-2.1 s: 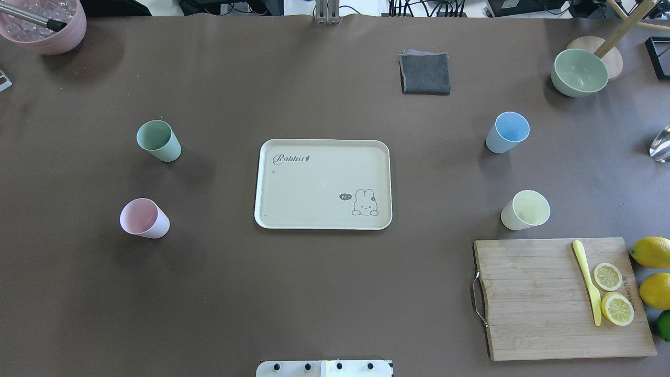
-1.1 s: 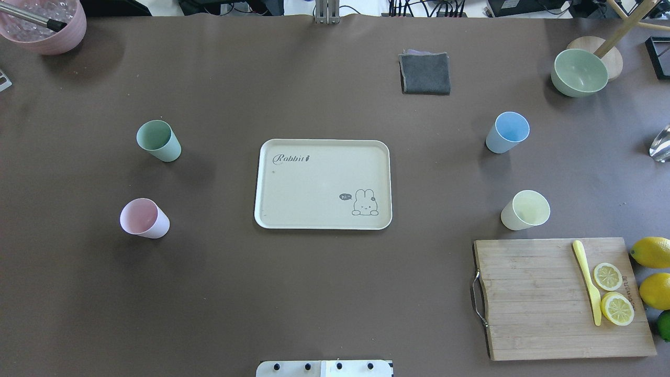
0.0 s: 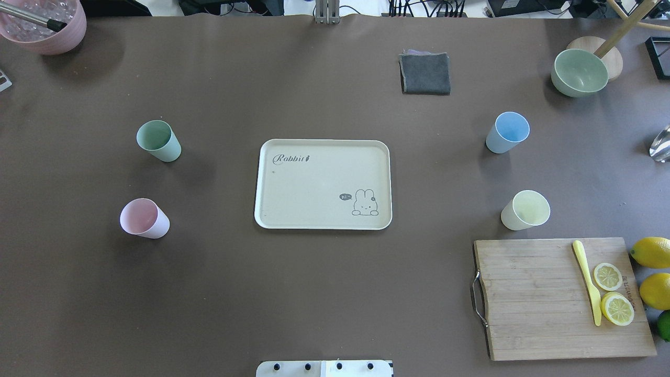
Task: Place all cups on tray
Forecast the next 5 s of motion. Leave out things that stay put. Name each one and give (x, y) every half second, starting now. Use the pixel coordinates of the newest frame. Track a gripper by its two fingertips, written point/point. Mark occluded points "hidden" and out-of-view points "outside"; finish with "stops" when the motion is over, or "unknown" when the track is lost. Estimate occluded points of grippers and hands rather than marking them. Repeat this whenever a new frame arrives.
pink cup: (144, 218) (144, 218) (144, 218) (145, 218) (148, 219) (173, 208) (218, 191) (257, 185) (270, 194) stops
pale yellow cup: (526, 210) (526, 210) (526, 210) (526, 210) (526, 210) (526, 210) (520, 204) (491, 193) (429, 184) (390, 186) (383, 189)
robot's left gripper: outside (35, 158)/(74, 162) (80, 191)/(118, 196) (104, 211)/(136, 216) (130, 218)/(136, 219) (149, 210)/(151, 211) (202, 189)/(203, 189) (243, 184)/(245, 184) (256, 196)/(257, 196) (247, 192)/(264, 192) (178, 144)/(218, 149)
robot's right gripper: outside (640, 155)/outside (589, 178)/(624, 174) (565, 189)/(599, 185) (544, 192)/(576, 189) (533, 199)/(561, 197) (539, 201)/(545, 201) (513, 190)/(514, 190) (441, 181)/(442, 182) (401, 188)/(402, 188) (388, 186)/(401, 188)

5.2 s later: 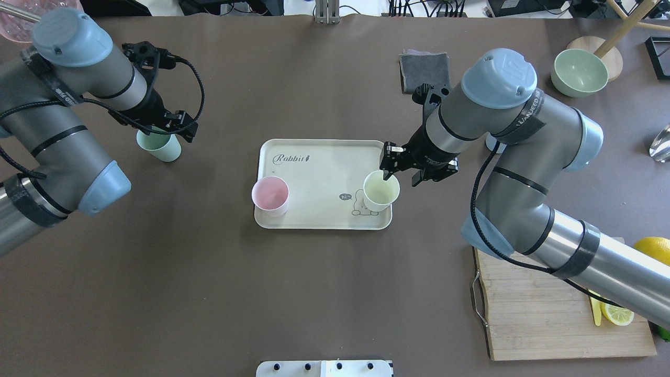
green cup: (159, 140) (159, 140) (161, 135) (174, 130) (225, 129) (249, 138) (267, 150) (274, 155) stops
blue cup: (508, 132) (508, 132) (508, 132) (508, 132) (508, 132) (486, 130) (460, 127) (409, 131) (364, 145) stops
robot's left gripper: (153, 132)/(192, 139) (130, 124)/(163, 132) (127, 124)/(153, 130) (158, 126)/(160, 127) (210, 124)/(211, 124) (244, 142)/(246, 142) (257, 154)/(260, 153) (231, 139)/(258, 138) (182, 123)/(219, 125) (164, 124)/(202, 125) (116, 126)/(155, 128)
robot's right gripper: (388, 177)/(410, 182) (421, 142)/(460, 152) (442, 132)/(481, 141) (506, 116)/(545, 117) (525, 115)/(560, 114) (517, 134)/(540, 132) (498, 131)/(499, 131) (422, 134)/(423, 134) (377, 148)/(378, 148) (367, 144)/(387, 147) (430, 114)/(469, 122)

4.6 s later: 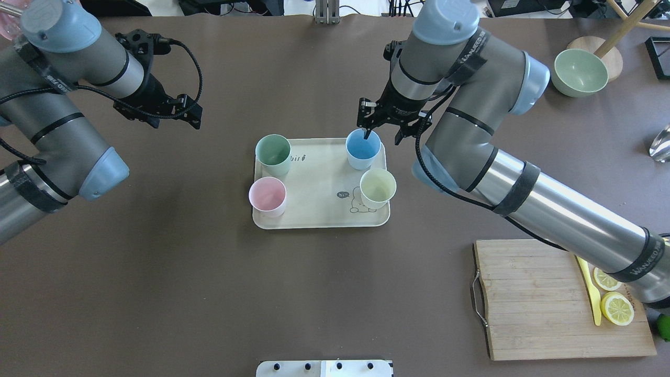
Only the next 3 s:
robot's left gripper: (158, 124)/(196, 126) (95, 124)/(135, 129) outside/(20, 125) outside outside outside outside
robot's right gripper: (370, 136)/(396, 141) (460, 110)/(499, 116) (571, 111)/(609, 109) (665, 124)/outside outside outside outside

